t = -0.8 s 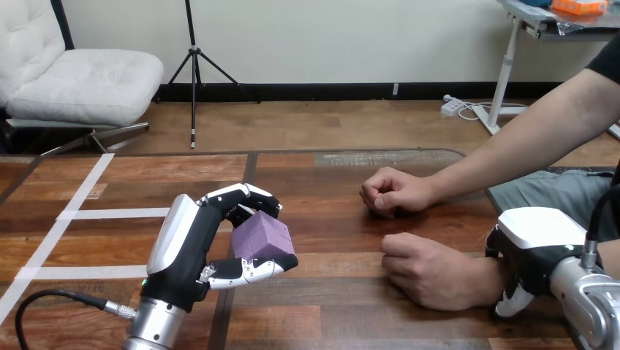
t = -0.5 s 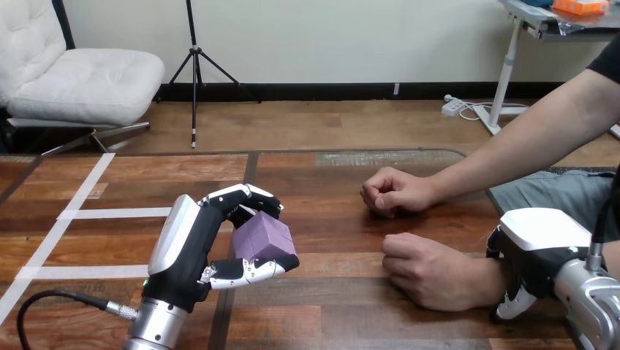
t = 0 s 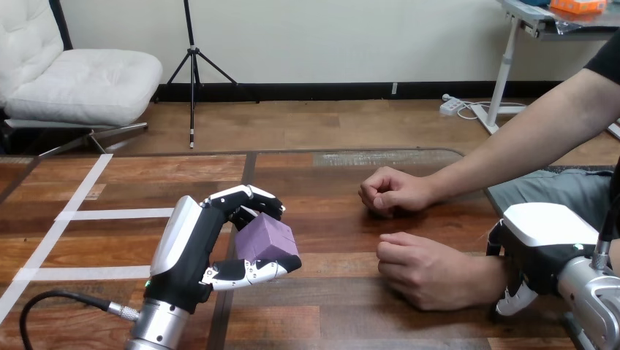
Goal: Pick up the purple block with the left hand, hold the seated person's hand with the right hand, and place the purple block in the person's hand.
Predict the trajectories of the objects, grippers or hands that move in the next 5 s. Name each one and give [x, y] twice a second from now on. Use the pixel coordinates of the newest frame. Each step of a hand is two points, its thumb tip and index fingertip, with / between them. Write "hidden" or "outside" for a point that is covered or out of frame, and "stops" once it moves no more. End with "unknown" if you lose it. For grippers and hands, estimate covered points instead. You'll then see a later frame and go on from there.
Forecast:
purple block: [266, 243] [269, 245] [273, 245] [277, 245] [288, 244] [302, 245] [316, 245] [327, 244] stops
left robot hand: [298, 262]/[284, 210] [301, 263]/[287, 212] [304, 263]/[290, 211] [307, 263]/[293, 211] [318, 262]/[302, 208] [332, 264]/[318, 209] [345, 264]/[331, 208] [356, 265]/[342, 207] [361, 264]/[347, 206] stops
right robot hand: [495, 311]/[488, 254] [490, 306]/[485, 250] [487, 300]/[483, 247] [483, 295]/[481, 243] [481, 291]/[478, 238] [475, 285]/[472, 232] [469, 284]/[463, 229] [462, 281]/[454, 225] [451, 274]/[442, 217] [441, 269]/[429, 210] [438, 267]/[425, 208]
human hand (person's left) on the right: [382, 237]/[383, 252] [375, 232]/[364, 256] [380, 233]/[351, 268] [386, 233]/[337, 280] [389, 228]/[333, 277] [383, 230]/[328, 280] [376, 234]/[320, 285] [368, 236]/[314, 289] [353, 227]/[312, 288] [335, 218]/[311, 288] [326, 218]/[310, 288]

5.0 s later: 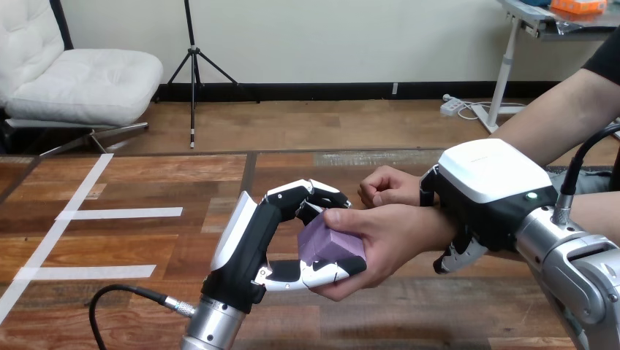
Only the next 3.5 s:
left robot hand: [363, 264]/[350, 206] [362, 267]/[348, 208] [361, 268]/[349, 209] [364, 268]/[351, 210] [365, 268]/[352, 208] [374, 284]/[362, 198] [376, 292]/[361, 185] [375, 294]/[352, 171]
right robot hand: [438, 267]/[425, 208] [434, 268]/[422, 209] [433, 270]/[420, 210] [433, 269]/[420, 210] [435, 268]/[416, 207] [434, 266]/[407, 196] [433, 267]/[401, 190] [431, 269]/[399, 189]
human hand (person's left) on the right: [326, 218]/[310, 288] [323, 220]/[310, 290] [323, 221]/[310, 291] [324, 222]/[312, 291] [326, 221]/[314, 291] [329, 221]/[310, 277] [333, 224]/[309, 270] [338, 228]/[311, 268]

